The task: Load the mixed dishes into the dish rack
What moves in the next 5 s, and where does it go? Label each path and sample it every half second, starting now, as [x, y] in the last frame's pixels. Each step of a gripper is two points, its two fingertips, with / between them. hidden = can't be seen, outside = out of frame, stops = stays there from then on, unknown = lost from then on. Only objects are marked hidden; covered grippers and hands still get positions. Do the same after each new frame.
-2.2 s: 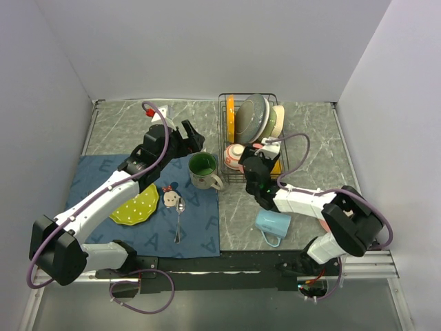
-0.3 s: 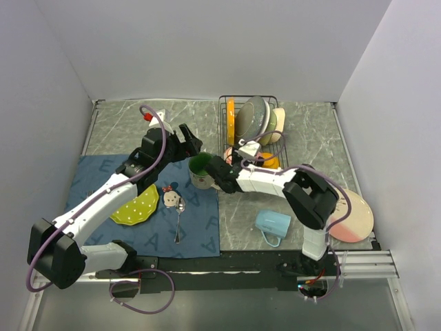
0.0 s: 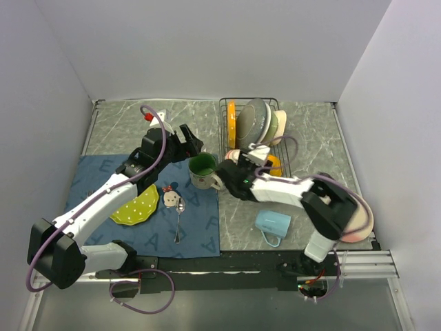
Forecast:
robot's left gripper: [181, 148]/[202, 143] [181, 148]/[201, 142] [182, 148]/[203, 143] [193, 149]/[212, 146] [206, 150]/[226, 151] [209, 154]/[229, 154] [210, 155]/[229, 155] [210, 156]/[229, 155] [214, 158]/[234, 161] [212, 166]/[230, 172] [214, 166]/[232, 172]
robot's right gripper: [253, 158]/[268, 166] [242, 161]/[259, 162] [238, 158]/[261, 159] [250, 159]/[273, 161] [255, 160]/[275, 163] [252, 157]/[268, 160] [256, 162]/[267, 163] [255, 164]/[268, 166] [269, 165]/[291, 171] [277, 203]/[299, 213] [266, 218]/[280, 225]

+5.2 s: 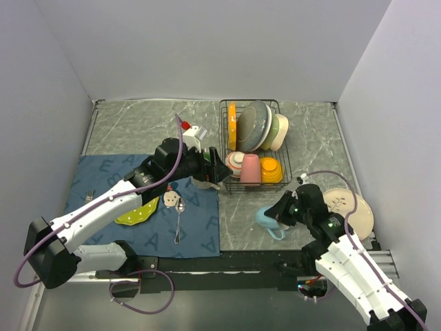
light blue mug: [272, 220] [265, 204] [255, 184] [251, 179] [249, 177] [246, 176] [243, 174] [241, 174] [240, 173] [243, 167] [280, 169]
robot's left gripper: [214, 167]/[232, 172] [215, 167]/[233, 172] [226, 168]/[239, 177] [232, 166]/[239, 180] [232, 165]/[240, 180] [237, 169]/[238, 188] [235, 169]/[237, 185] [233, 167]/[237, 182] [229, 168]/[237, 180] [235, 161]/[242, 176] [209, 127]/[231, 134]
robot's right gripper: [266, 214]/[267, 214] [264, 204]/[266, 205] [252, 181]/[253, 181] [250, 177]/[250, 176] [250, 180]/[250, 179] [249, 183]/[249, 182] [245, 180]/[244, 179] [243, 177]/[242, 176] [240, 177]/[241, 174] [243, 171]/[243, 170] [275, 146]/[277, 147]

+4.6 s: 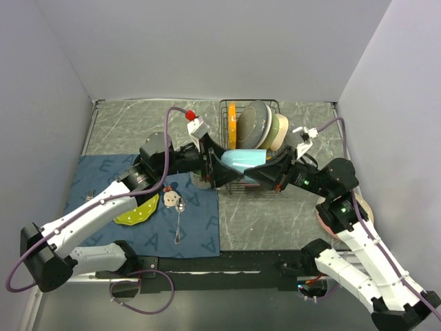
light blue mug: [245, 164] [286, 170] [323, 176] [322, 171] [320, 164] hidden hidden hidden [326, 159] hidden hidden
robot's left gripper: [235, 157]/[243, 173] [204, 127]/[227, 132] [187, 127]/[211, 128] [182, 132]/[205, 132] [176, 137]/[199, 137] [174, 138]/[197, 138] [171, 137]/[195, 136] stops
robot's right gripper: [244, 168]/[245, 167] [283, 147]/[284, 147] [310, 164]/[312, 164] [311, 172]/[312, 172] [310, 154]/[320, 161] [308, 145]/[326, 156] [293, 159]/[310, 170] [298, 171]/[311, 181] [307, 162]/[317, 172] [301, 159]/[315, 171] [293, 135]/[314, 148]

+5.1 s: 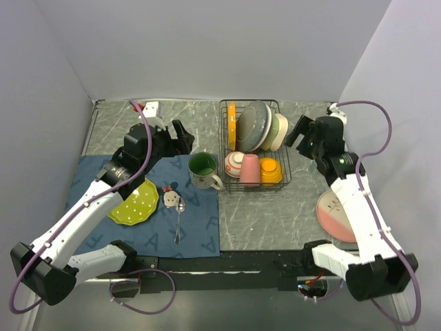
robot's left gripper: [169, 138]/[192, 136] [167, 138]/[190, 137] [162, 152]/[185, 148] [160, 157]/[182, 152] [165, 158]/[188, 154] [170, 159]/[192, 155] stops
robot's right gripper: [288, 138]/[310, 148] [277, 169]/[298, 172] [285, 177]/[306, 183] [281, 177]/[300, 184] [249, 154]/[269, 156] [241, 161]/[257, 158] [244, 164]/[258, 161] [247, 161]/[262, 158] [247, 166]/[262, 164] [247, 166]/[263, 165] [244, 173]/[267, 171]

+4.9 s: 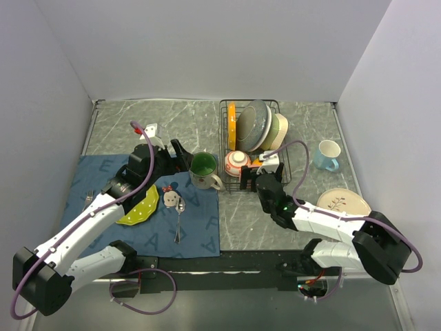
pink cup: [256, 174] [256, 174] [257, 174] [258, 174] [258, 173] [258, 174] [256, 174] [254, 174] [246, 174] [250, 174] [254, 174]
robot's right gripper: [244, 172]/[266, 170] [247, 170]/[270, 168] [253, 167]/[277, 165] [266, 174]/[290, 176] [283, 180]/[306, 187] [266, 169]/[286, 176] [255, 165]/[274, 171] [251, 166]/[267, 167] [241, 165]/[258, 162] [247, 164]/[264, 162] [243, 170]/[266, 167]

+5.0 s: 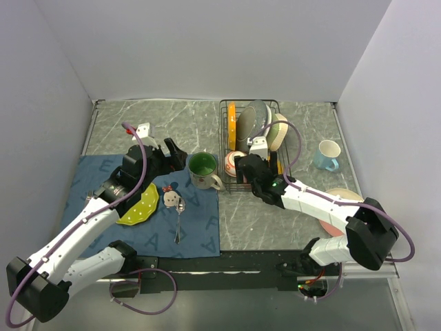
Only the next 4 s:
robot's left gripper: [163, 157]/[185, 153] [163, 158]/[185, 154] [163, 158]/[185, 154] [163, 158]/[185, 154] [173, 157]/[194, 156] [224, 158]/[238, 161] [245, 169]/[248, 170] [246, 173]/[247, 173] [246, 168]/[246, 168]
robot's right gripper: [243, 170]/[266, 167] [245, 172]/[268, 169] [250, 168]/[274, 167] [252, 166]/[277, 165] [261, 165]/[284, 169] [267, 164]/[287, 172] [264, 166]/[281, 174] [259, 165]/[274, 171] [262, 166]/[279, 172]

